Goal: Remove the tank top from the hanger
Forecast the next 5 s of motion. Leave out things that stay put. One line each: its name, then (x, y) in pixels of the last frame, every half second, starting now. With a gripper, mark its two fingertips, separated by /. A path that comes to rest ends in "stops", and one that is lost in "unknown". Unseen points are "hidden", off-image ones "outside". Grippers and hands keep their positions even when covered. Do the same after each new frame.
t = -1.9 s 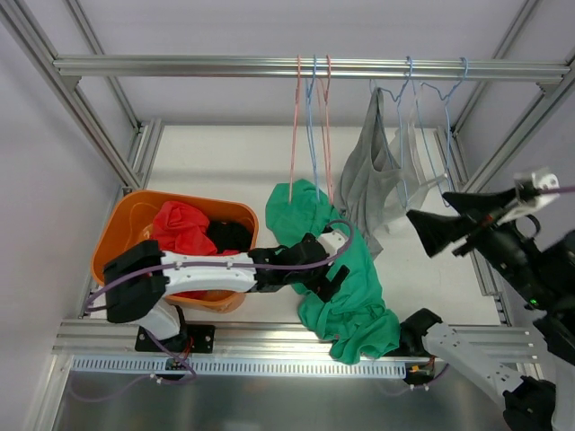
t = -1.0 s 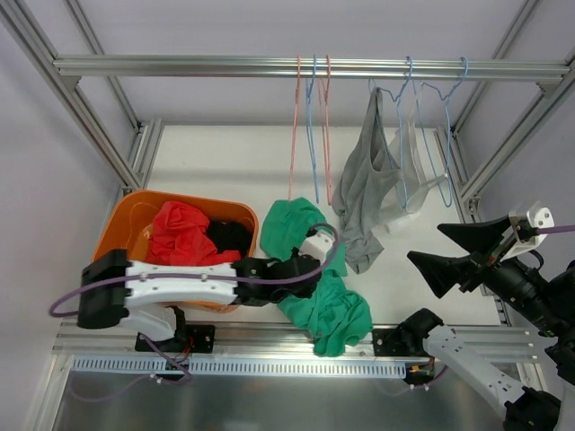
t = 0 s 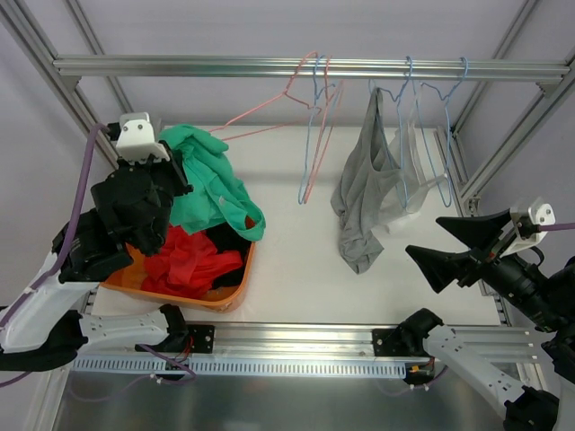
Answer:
green tank top: (208, 184) (208, 201) (207, 217) (206, 231) (204, 226) (201, 228) (199, 229) stops
blue wire hanger: (393, 130) (393, 130) (393, 130) (393, 130) (393, 130) (393, 130) (393, 130) (393, 130) (393, 130) (386, 130) (403, 124)
pink wire hanger: (271, 111) (283, 117) (296, 123) (304, 128) (300, 128) (294, 128) (299, 128) (293, 128) stops
orange plastic bin: (174, 250) (173, 247) (171, 244) (170, 241) stops
robot's left gripper: (172, 150)/(175, 150) (173, 202)/(176, 202) (186, 236)/(188, 235) (183, 236)/(184, 235) (182, 226)/(185, 225) (172, 223)/(177, 220) (170, 198)/(188, 186) (199, 209)/(222, 200) (202, 225)/(229, 229) (211, 235)/(235, 243) (219, 214)/(242, 226)
robot's right gripper: (408, 244)/(438, 218) (401, 237)/(430, 211) (379, 229)/(406, 204) (362, 228)/(388, 206) (359, 229)/(385, 207) (357, 228)/(383, 206) (357, 228)/(383, 206) (370, 208)/(404, 196) (389, 144)/(407, 141) (392, 136)/(392, 135) (404, 126)/(404, 126)

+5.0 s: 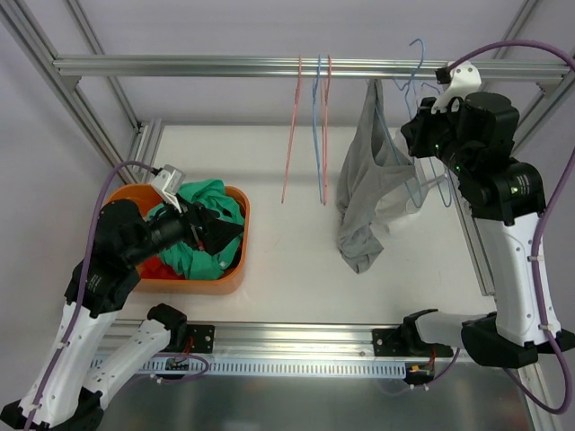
grey tank top: (370, 181) (379, 213) (389, 248) (389, 248) (383, 242) (385, 259) (375, 265) (359, 274) stops
blue wire hanger: (404, 124) (412, 185) (427, 235) (430, 244) (423, 251) (445, 216) (459, 135) (434, 180) (394, 150) (362, 119) (349, 125)
robot's left gripper: (220, 212)/(243, 225) (276, 168)/(293, 196) (364, 173)/(385, 198) (378, 179)/(378, 179) (348, 150)/(348, 150) (367, 194)/(367, 194) (351, 286)/(351, 287) (321, 265)/(334, 287) (298, 268)/(314, 295) (292, 269)/(308, 296) (290, 267)/(308, 293)
robot's right gripper: (405, 127)/(405, 127) (421, 198)/(421, 198) (442, 251)/(442, 251) (446, 259)/(446, 259) (430, 277)/(430, 277) (451, 267)/(451, 267) (444, 186)/(444, 185) (443, 235)/(443, 234) (396, 169)/(396, 169) (362, 123)/(362, 123) (345, 134)/(345, 134)

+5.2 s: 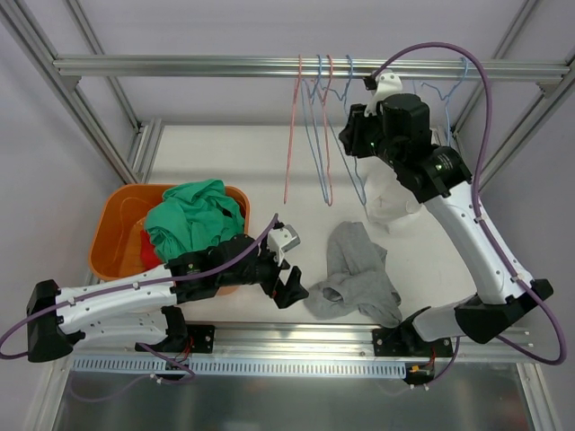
grey tank top: (356, 277) (356, 277) (356, 277) (356, 277) (332, 284) (286, 276) (245, 238) (202, 241) (195, 243) stops
robot's left gripper: (290, 267)/(308, 293) (305, 267)/(327, 290) (356, 268)/(377, 295) (364, 259)/(383, 285) (345, 291)/(346, 292) (289, 252)/(291, 253) (233, 202)/(236, 202) (190, 217)/(192, 216) (191, 243)/(193, 242) (166, 216)/(198, 204) (194, 232)/(226, 234)
robot's right gripper: (341, 135)/(350, 133) (381, 176)/(419, 169) (421, 229)/(458, 214) (425, 246)/(461, 228) (425, 254)/(459, 235) (420, 252)/(453, 231) (418, 249)/(451, 226) (399, 238)/(431, 216) (389, 235)/(419, 215) (406, 176)/(449, 169) (434, 138)/(445, 137)

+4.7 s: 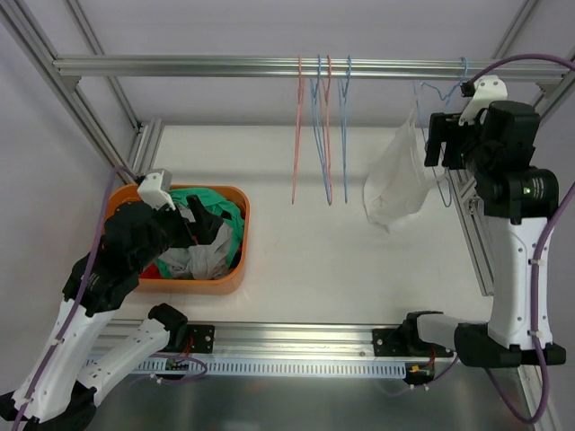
white tank top: (400, 176) (399, 176) (391, 176) (388, 173) (391, 176) (394, 232) (394, 256) (393, 260) (392, 260) (392, 260) (384, 244)
blue wire hanger: (439, 128) (438, 128) (424, 125) (421, 119) (427, 137) (432, 211) (439, 237) (437, 242) (436, 242) (433, 240) (430, 250)
robot's left gripper: (188, 219)/(221, 218) (193, 235)/(225, 238) (191, 226)/(222, 232) (221, 212)/(246, 226) (234, 200)/(255, 220) (327, 156)/(347, 189) (381, 177)/(388, 201) (391, 177)/(396, 193) (394, 184)/(395, 184) (387, 190)/(388, 190) (358, 140)/(358, 141)
robot's right gripper: (427, 146)/(463, 143) (436, 135)/(442, 134) (428, 129)/(428, 129) (430, 121)/(430, 121) (433, 134)/(433, 134) (443, 237)/(443, 237) (452, 261)/(452, 261) (450, 266)/(450, 266) (448, 266)/(448, 266) (447, 263)/(447, 263) (437, 274)/(437, 274)

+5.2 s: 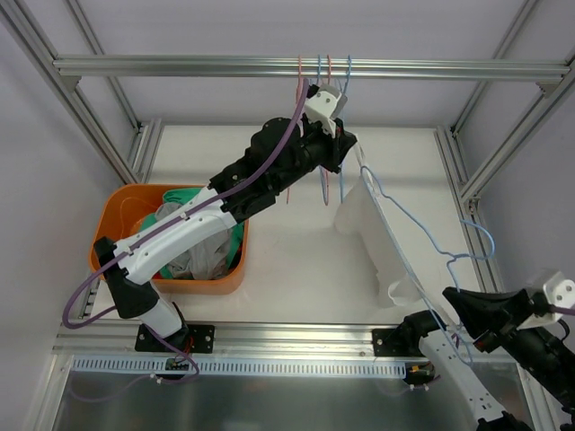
white tank top: (381, 237) (376, 274) (361, 280) (360, 275) (360, 275) (360, 275) (360, 275) (360, 275) (359, 274) (346, 268) (302, 257)
blue wire hanger: (429, 254) (467, 158) (465, 175) (420, 194) (393, 141) (370, 118) (365, 127) stops
robot's left gripper: (357, 137)/(358, 138) (381, 231)/(381, 232) (361, 264)/(362, 264) (348, 263)/(362, 293) (320, 292)/(332, 324) (312, 291)/(326, 322) (311, 286)/(327, 316) (335, 273)/(357, 300) (356, 276)/(378, 301) (351, 288)/(352, 289) (303, 257)/(304, 258)
robot's right gripper: (447, 287)/(447, 287) (459, 222)/(459, 222) (461, 214)/(461, 214) (427, 212)/(427, 212) (400, 146)/(400, 146) (370, 122)/(370, 122) (355, 132)/(377, 130) (407, 167)/(449, 164) (432, 224)/(473, 215) (441, 243)/(481, 230) (435, 236)/(476, 224)

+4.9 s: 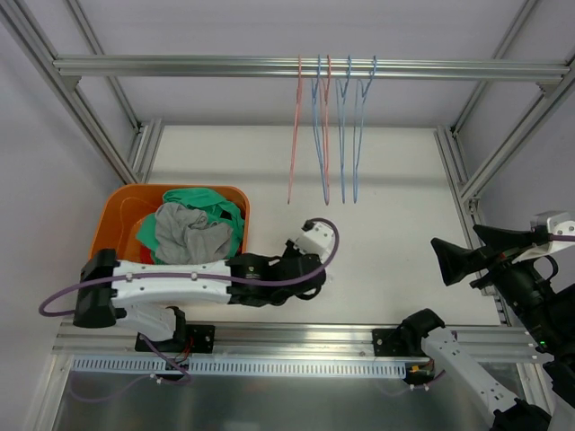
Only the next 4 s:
white tank top: (307, 262) (266, 216) (206, 211) (209, 235) (212, 233) stops
robot's left gripper: (306, 261)/(307, 262) (254, 213)/(256, 214) (194, 204)/(196, 204) (204, 238)/(206, 238) (197, 233)/(222, 224) (152, 198)/(187, 185) (112, 237)/(152, 224) (115, 255)/(155, 246) (126, 254)/(165, 249)
robot's right gripper: (435, 237)/(476, 225) (440, 234)/(481, 220) (426, 229)/(466, 214) (410, 227)/(447, 211) (407, 228)/(443, 212) (419, 222)/(460, 215) (452, 257)/(498, 260) (464, 264)/(511, 269) (457, 258)/(503, 262)

